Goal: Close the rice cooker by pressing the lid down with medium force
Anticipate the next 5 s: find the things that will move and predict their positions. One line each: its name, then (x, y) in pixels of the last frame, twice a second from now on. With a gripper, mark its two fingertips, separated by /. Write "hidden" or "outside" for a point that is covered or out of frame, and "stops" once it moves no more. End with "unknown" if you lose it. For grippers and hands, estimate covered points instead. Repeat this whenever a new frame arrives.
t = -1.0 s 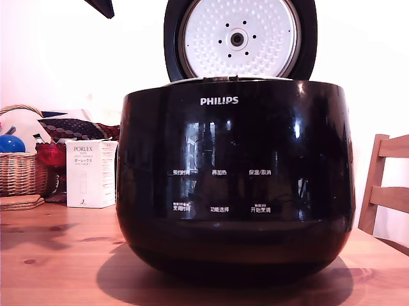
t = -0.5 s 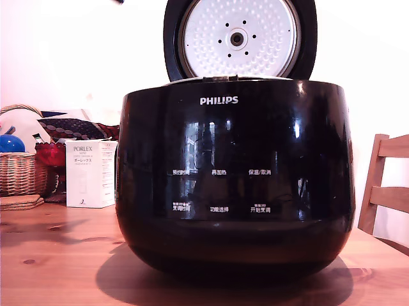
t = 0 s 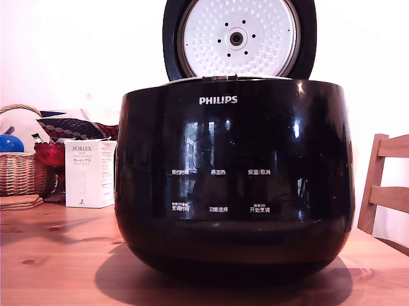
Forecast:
black rice cooker lid: (240, 35) (240, 35) (240, 35) (239, 35) (236, 37) (234, 39) (234, 49) (234, 54) (234, 55) stops
black robot gripper: outside outside outside outside (214, 16)/(220, 14) (216, 25)/(222, 23) (221, 40)/(228, 38) (217, 46)/(223, 45) (197, 46)/(204, 45) (183, 48)/(190, 46) (182, 48)/(190, 46)

